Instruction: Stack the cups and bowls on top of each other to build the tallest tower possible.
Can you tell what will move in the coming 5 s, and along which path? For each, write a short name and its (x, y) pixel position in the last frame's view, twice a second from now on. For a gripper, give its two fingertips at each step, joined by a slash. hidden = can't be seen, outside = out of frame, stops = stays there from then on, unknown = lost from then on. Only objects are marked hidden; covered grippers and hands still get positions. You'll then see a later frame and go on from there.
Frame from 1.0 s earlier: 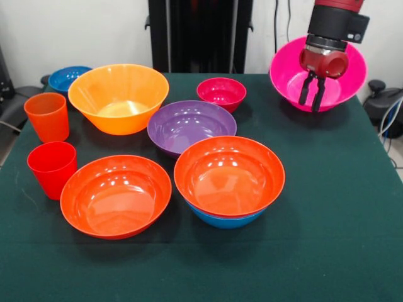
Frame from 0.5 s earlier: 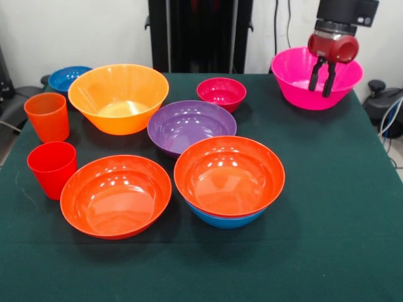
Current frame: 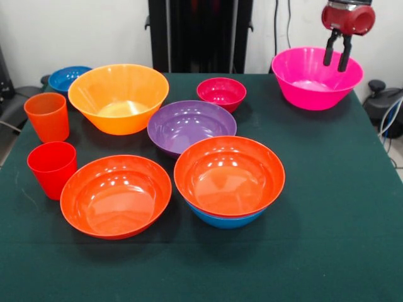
gripper: (339, 72)/(328, 67) (323, 80)/(314, 74) (313, 88)/(305, 81) (306, 93)/(299, 85) (301, 98)/(293, 90) (304, 97)/(297, 89) (322, 83)/(313, 76) (316, 86)/(308, 78) (309, 92)/(302, 83) (314, 96)/(308, 88) (324, 89)/(317, 81)

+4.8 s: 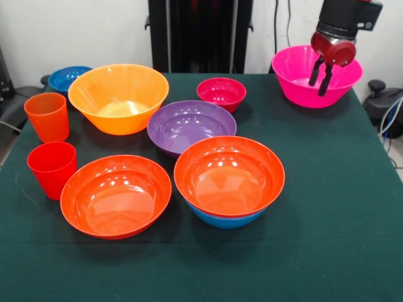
large pink bowl: (317, 75) (317, 75) (318, 74) (318, 72) (317, 71) (309, 71) (306, 78) (308, 82) (310, 79) (309, 63) (294, 46)
gripper: (320, 95)/(313, 87) (329, 85)/(321, 77) (313, 97)/(307, 89) (308, 105)/(302, 97) (310, 110)/(304, 101) (313, 109)/(308, 102) (319, 102)/(318, 100) (324, 97)/(324, 97) (327, 73)/(327, 73) (327, 41)/(327, 41) (313, 16)/(313, 16)

